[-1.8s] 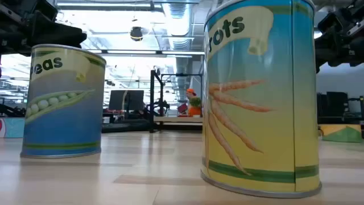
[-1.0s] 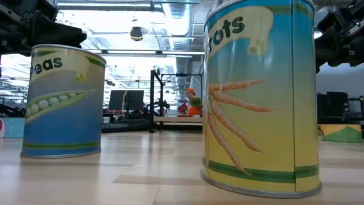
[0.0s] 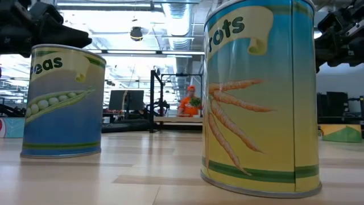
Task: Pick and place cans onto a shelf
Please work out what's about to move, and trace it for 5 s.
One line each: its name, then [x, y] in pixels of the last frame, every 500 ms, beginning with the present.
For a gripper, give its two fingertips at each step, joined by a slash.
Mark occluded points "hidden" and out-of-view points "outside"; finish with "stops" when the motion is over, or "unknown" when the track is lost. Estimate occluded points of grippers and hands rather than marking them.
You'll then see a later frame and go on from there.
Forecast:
robot's left gripper: [91, 41]/[89, 38] [99, 53]/[99, 50] [100, 40]/[100, 36] [100, 46]/[100, 42] [101, 46]/[100, 43] [101, 52]/[101, 48] [101, 53]/[101, 50] stops
robot's right gripper: [290, 59]/[288, 61] [292, 27]/[291, 30] outside [295, 42]/[295, 42] [330, 88]/[330, 89] [334, 123]/[334, 123] [340, 140]/[344, 137] [315, 132]/[315, 132] [253, 72]/[253, 72] [241, 91]/[241, 91] [253, 108]/[253, 108]

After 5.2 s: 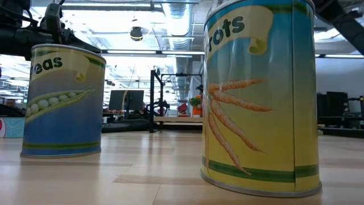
robot's right gripper: [252, 111]/[252, 111] [251, 111]/[251, 111] [247, 91]/[247, 91] [230, 34]/[233, 39] outside/[280, 5] outside outside outside outside [263, 55]/[263, 55] [242, 78]/[242, 78]

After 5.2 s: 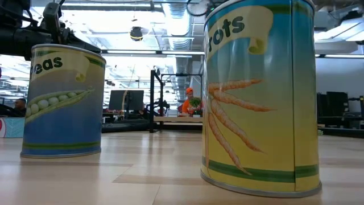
robot's right gripper: [232, 83]/[232, 83] [234, 99]/[234, 99] [229, 101]/[229, 101] [227, 101]/[227, 101] [228, 101]/[227, 101] [232, 98]/[231, 99] [230, 108]/[230, 108] [239, 104]/[240, 105] [231, 66]/[232, 69] [225, 91]/[225, 92] [231, 104]/[232, 104]

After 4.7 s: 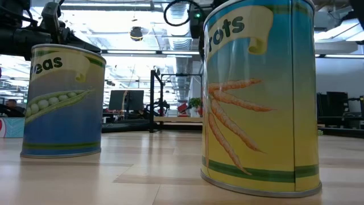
peaches can: hidden hidden [196, 80] [195, 86] [194, 96] [192, 101] [191, 101] [189, 102] [186, 102] stops
robot's right gripper: [235, 103]/[236, 103] [227, 104]/[228, 104] [209, 89]/[209, 89] [200, 65]/[200, 65] [198, 86]/[198, 86] [196, 92]/[197, 93] [202, 77]/[205, 78] [204, 92]/[206, 93] [191, 92]/[193, 93] [195, 91]/[197, 91] [204, 85]/[206, 85]

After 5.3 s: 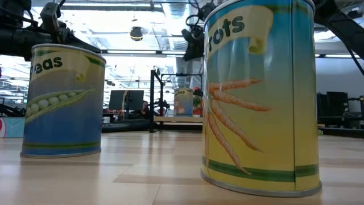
peaches can: [184, 102] [184, 102] [184, 102] [182, 102] [177, 102] [176, 102] stops
robot's left gripper: [101, 56]/[100, 53] [101, 56]/[101, 53] [101, 56]/[101, 53] [101, 56]/[101, 53] [101, 56]/[100, 53] [101, 56]/[100, 53] [100, 56]/[100, 52] [100, 56]/[100, 52] [100, 55]/[100, 52] [107, 13]/[105, 9] [106, 44]/[104, 40]
robot's right gripper: [184, 59]/[186, 61] [178, 77]/[180, 79] [199, 93]/[201, 94] [194, 94]/[197, 95] [187, 91]/[190, 92] [191, 95]/[193, 95] [187, 96]/[190, 96] [190, 97]/[192, 97] [211, 55]/[213, 58] [223, 24]/[224, 28] [227, 5]/[230, 6]

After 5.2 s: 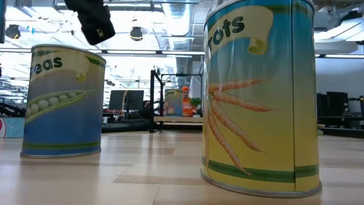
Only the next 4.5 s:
blue peas can: [64, 101] [64, 101] [64, 101] [64, 101] [65, 101] [109, 74] [167, 50] [177, 61] [174, 81] [171, 93]
robot's left gripper: [112, 31]/[110, 26] [99, 50]/[96, 40] [85, 64]/[80, 44] [74, 86]/[69, 71] [74, 84]/[71, 73] [102, 67]/[102, 67] [171, 29]/[171, 29] [174, 57]/[174, 57] [178, 72]/[178, 72] [171, 76]/[171, 76]
robot's right gripper: [257, 7]/[260, 8] [280, 42]/[283, 44] [285, 50]/[288, 51] [286, 51]/[289, 52] [287, 51]/[290, 52] [289, 52]/[292, 53] stops

